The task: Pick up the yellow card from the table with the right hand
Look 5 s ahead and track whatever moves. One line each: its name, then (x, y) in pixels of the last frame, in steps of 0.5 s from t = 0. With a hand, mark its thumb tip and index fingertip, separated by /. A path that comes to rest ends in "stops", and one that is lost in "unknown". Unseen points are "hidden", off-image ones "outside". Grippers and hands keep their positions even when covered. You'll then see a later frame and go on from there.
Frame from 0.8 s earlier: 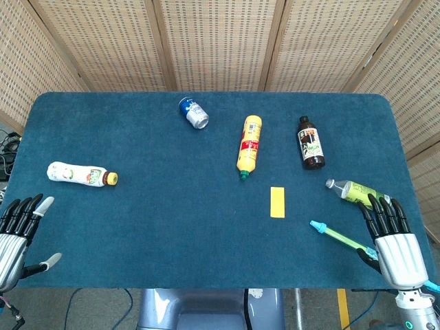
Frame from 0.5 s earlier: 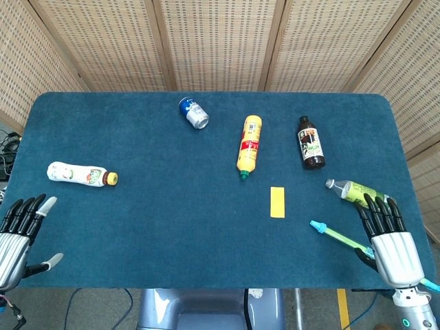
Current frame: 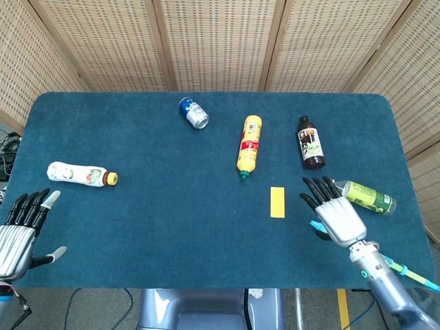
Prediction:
right hand: (316, 231)/(301, 195) (280, 218)/(269, 190) (277, 218)/(266, 193) (275, 219)/(264, 196) (274, 218)/(264, 197) (275, 213)/(266, 192) (278, 211)/(268, 191) (278, 216)/(268, 198) (277, 212)/(270, 197) (277, 209)/(272, 200) (278, 206)/(273, 200)

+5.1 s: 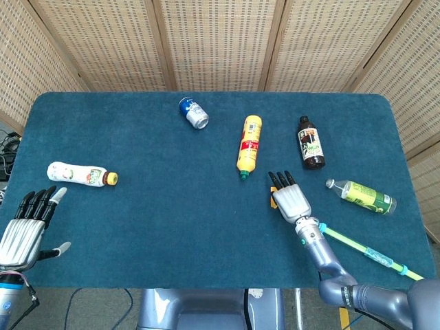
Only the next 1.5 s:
yellow card: (277, 198) (288, 172) (239, 200) (195, 231)
right hand: (278, 205)/(274, 199) (294, 173)/(291, 168) (247, 199)/(246, 195) (206, 224)/(203, 219)

